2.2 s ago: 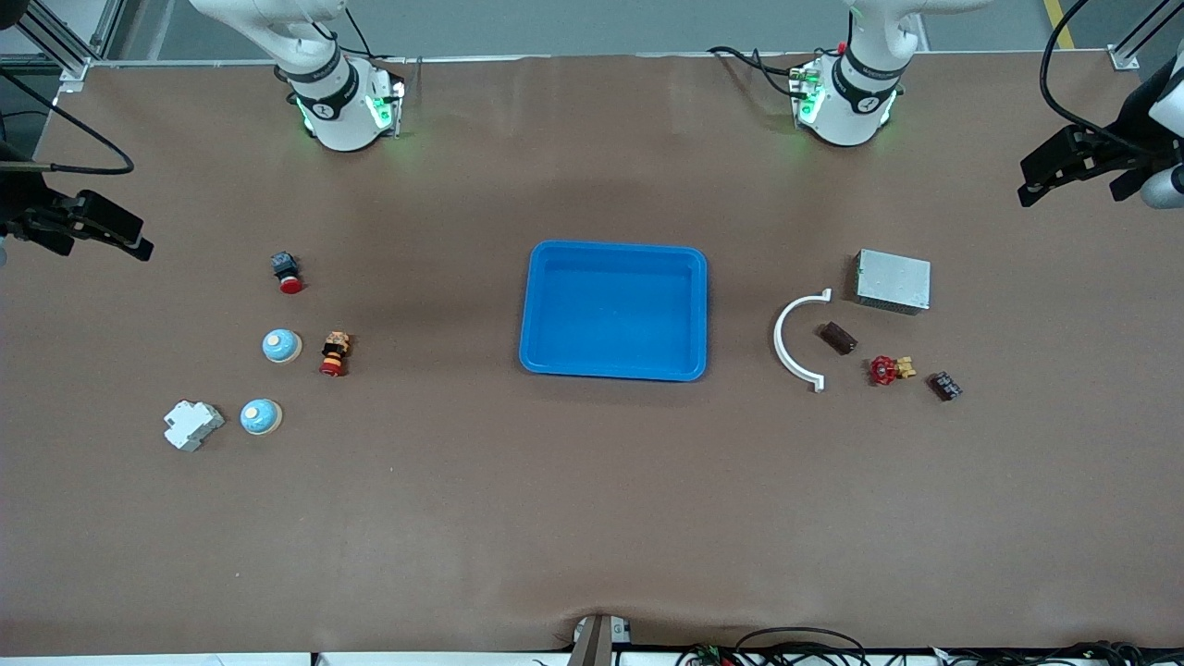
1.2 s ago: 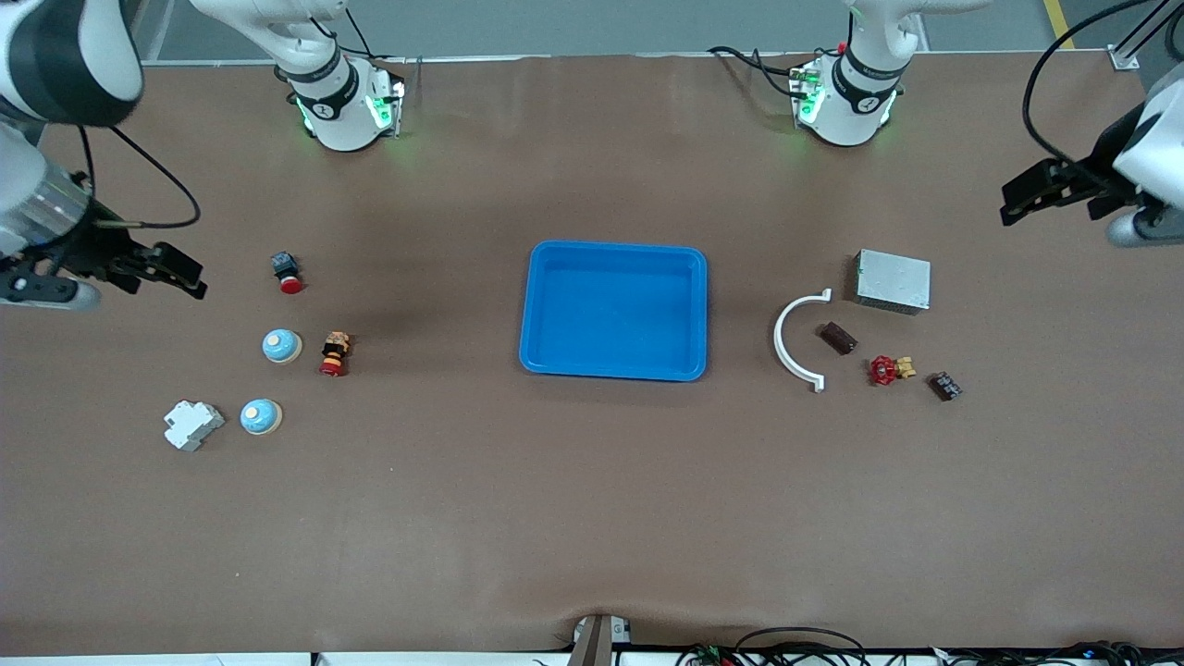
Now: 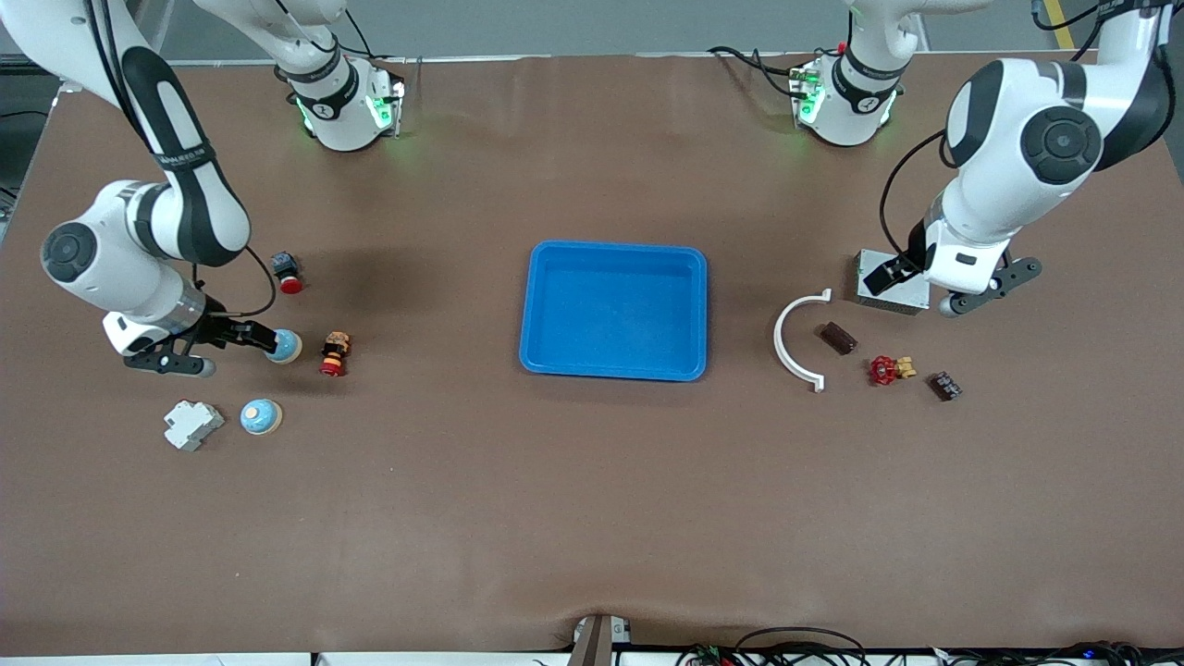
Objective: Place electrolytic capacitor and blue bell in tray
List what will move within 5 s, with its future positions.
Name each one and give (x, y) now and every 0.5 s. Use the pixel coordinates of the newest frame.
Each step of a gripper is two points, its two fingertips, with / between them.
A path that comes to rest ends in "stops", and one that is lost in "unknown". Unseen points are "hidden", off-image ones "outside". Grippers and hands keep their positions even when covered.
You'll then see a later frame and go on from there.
light blue bell: (281, 344) (281, 344) (289, 344) (296, 344) (303, 339) (329, 314) (412, 287) (489, 279) (545, 296) (572, 295) (586, 283)
dark brown capacitor: (838, 337) (838, 337) (838, 337) (838, 337) (838, 337) (840, 340) (850, 337) (845, 331) (815, 322) (780, 313) (736, 304)
robot's left gripper: (875, 290)/(924, 265) (858, 304)/(898, 276) (840, 324)/(873, 293) (830, 340)/(853, 316) (826, 346)/(845, 327) (831, 351)/(840, 341) (843, 349)/(852, 339) (843, 338)/(853, 327) (810, 331)/(820, 319) (774, 321)/(783, 309) (730, 309)/(738, 297)
robot's right gripper: (224, 343)/(270, 347) (245, 346)/(288, 351) (254, 347)/(297, 352) (263, 349)/(297, 354) (291, 343)/(321, 349) (309, 313)/(340, 324) (407, 277)/(438, 292) (474, 273)/(502, 291) (535, 290)/(559, 311) (558, 285)/(581, 305) (574, 273)/(596, 294)

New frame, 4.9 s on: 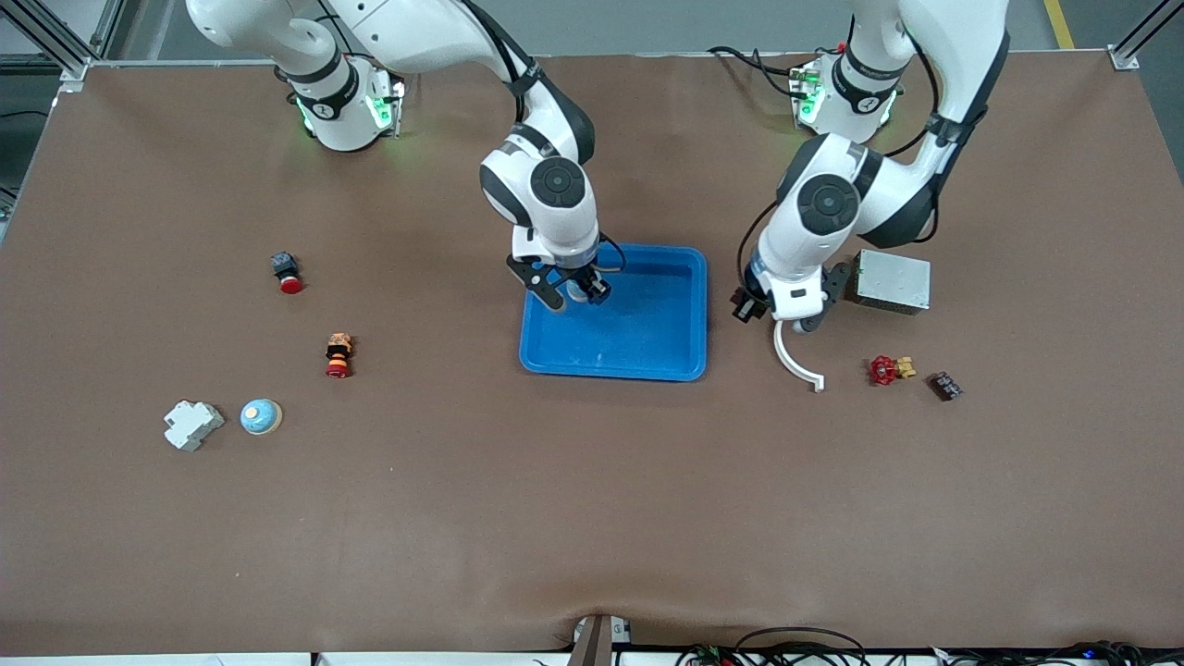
dark brown capacitor: (747, 305) (717, 302) (696, 301) (680, 299) stops
robot's left gripper: (742, 311)/(750, 299) (716, 308)/(724, 295) (686, 305)/(693, 292) (675, 302)/(681, 289) (670, 298)/(676, 285) (669, 301)/(676, 283) (694, 313)/(712, 268) (754, 341)/(774, 293) (831, 369)/(857, 321) (904, 383)/(938, 340) (934, 393)/(970, 356)
robot's right gripper: (569, 277)/(591, 298) (581, 268)/(602, 289) (583, 272)/(603, 293) (579, 276)/(600, 297) (576, 279)/(597, 300) (571, 274)/(601, 304) (569, 277)/(599, 306) (526, 283)/(565, 311) (379, 337)/(429, 359) (254, 378)/(309, 389) (204, 398)/(258, 405)

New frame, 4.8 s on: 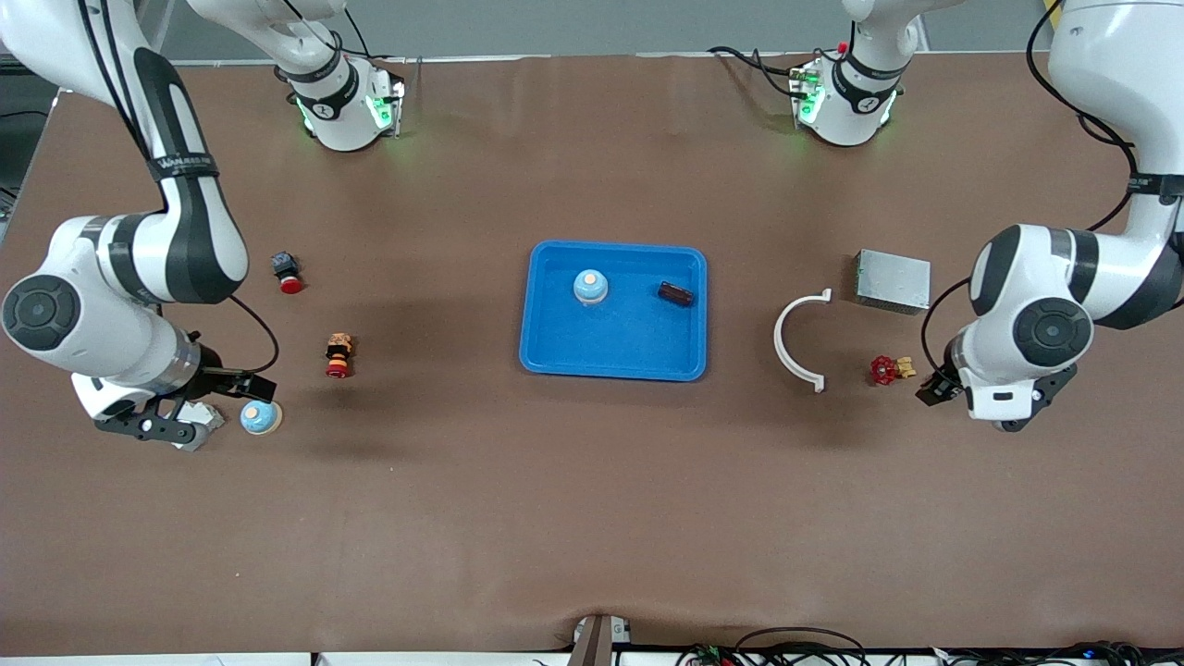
light blue bell: (261, 416) (261, 416) (261, 416) (261, 416) (261, 416) (262, 416) (267, 414) (272, 411) (332, 399) (407, 380) (466, 361)
black electrolytic capacitor: (944, 385) (944, 385) (944, 385) (946, 385) (947, 386) (939, 387) (902, 379) (865, 371) (809, 360) (757, 352) (722, 349)
robot's left gripper: (929, 388)/(966, 348) (938, 400)/(970, 368) (939, 401)/(971, 373) (947, 398)/(971, 376) (949, 395)/(961, 384) (949, 396)/(962, 385) (926, 382)/(940, 370) (871, 377)/(882, 363) (813, 365)/(824, 351) (748, 358)/(757, 343) (695, 356)/(702, 341)
robot's right gripper: (212, 388)/(267, 397) (204, 406)/(255, 413) (217, 415)/(266, 422) (221, 413)/(267, 419) (231, 412)/(276, 419) (238, 415)/(283, 422) (246, 417)/(278, 422) (253, 415)/(284, 420) (306, 400)/(338, 412) (400, 374)/(431, 391) (489, 335)/(517, 355)

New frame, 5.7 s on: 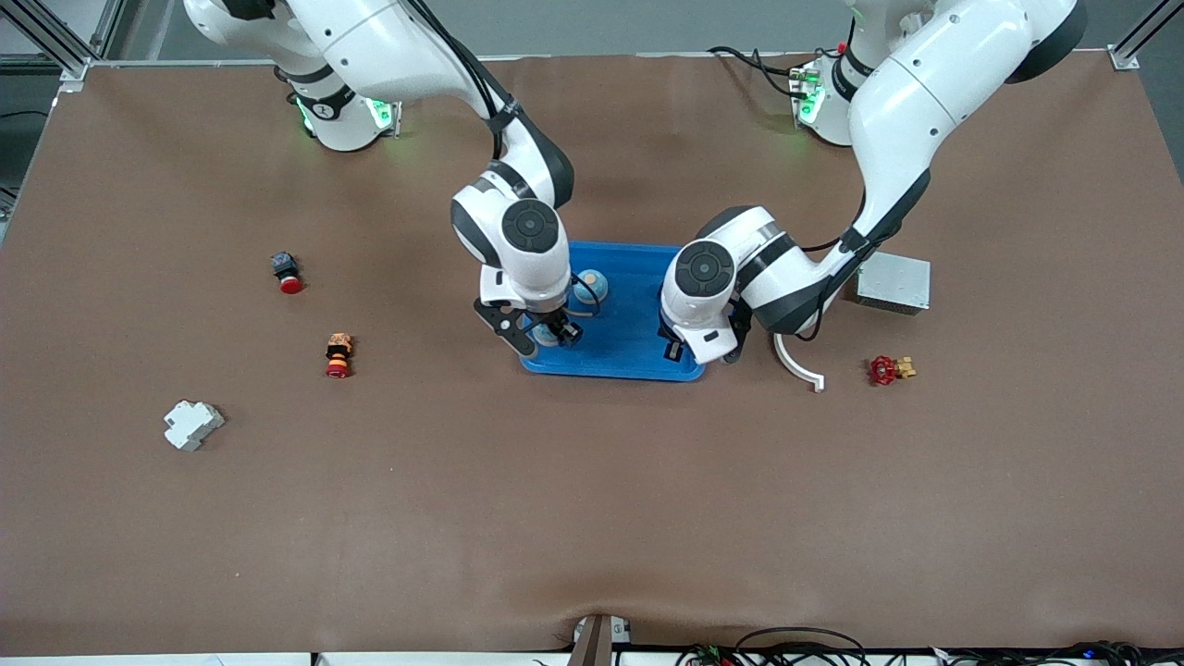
light blue bell: (549, 333) (563, 332) (574, 332) (578, 334) stops
robot's left gripper: (675, 341)/(680, 325) (673, 357)/(684, 315) (704, 378)/(720, 328) (768, 402)/(797, 354) (871, 412)/(917, 371) (931, 401)/(998, 380) (968, 380)/(1046, 375) (983, 341)/(1066, 333) (990, 255)/(1074, 249) (996, 227)/(1080, 221) (1000, 223)/(1080, 217)
robot's right gripper: (537, 318)/(562, 341) (556, 318)/(579, 341) (563, 321)/(585, 344) (570, 325)/(591, 348) (568, 323)/(594, 350) (567, 320)/(598, 351) (573, 322)/(604, 353) (566, 316)/(600, 348) (495, 313)/(541, 339) (378, 336)/(432, 357) (276, 346)/(336, 359)

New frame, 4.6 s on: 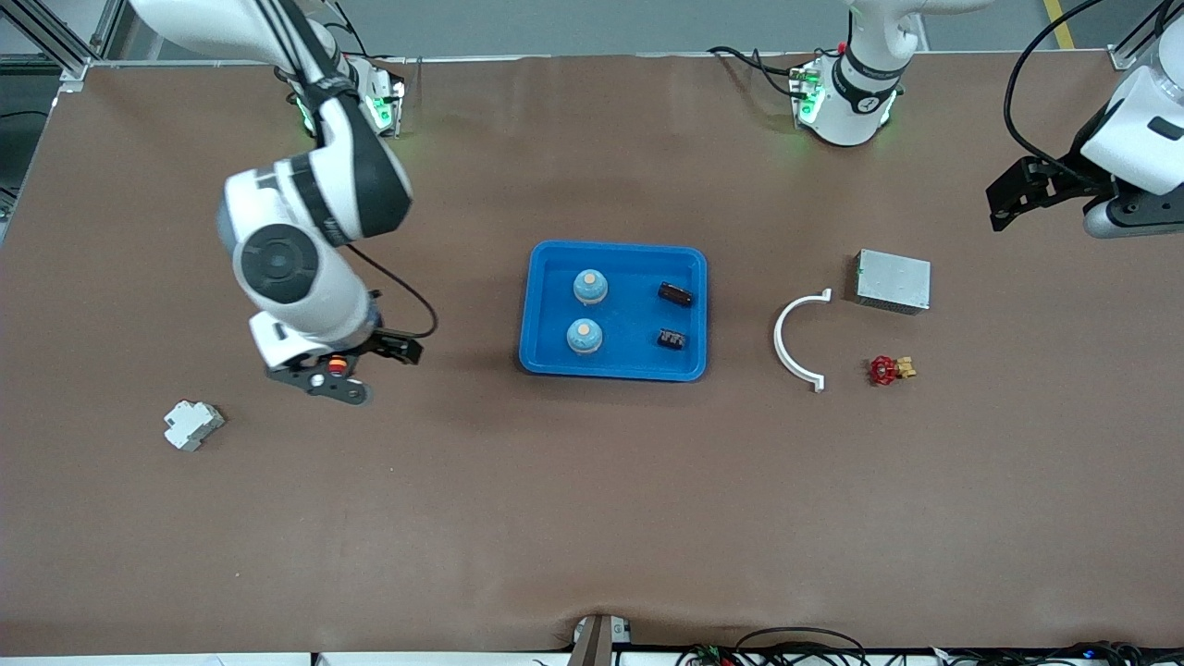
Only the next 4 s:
robot's right gripper: (344, 339)/(401, 357) (252, 349)/(313, 360) (180, 350)/(245, 355) (147, 324)/(215, 329) (114, 301)/(187, 304) (103, 292)/(177, 294) (82, 258)/(154, 260) (79, 253)/(152, 255) (78, 239)/(152, 240)

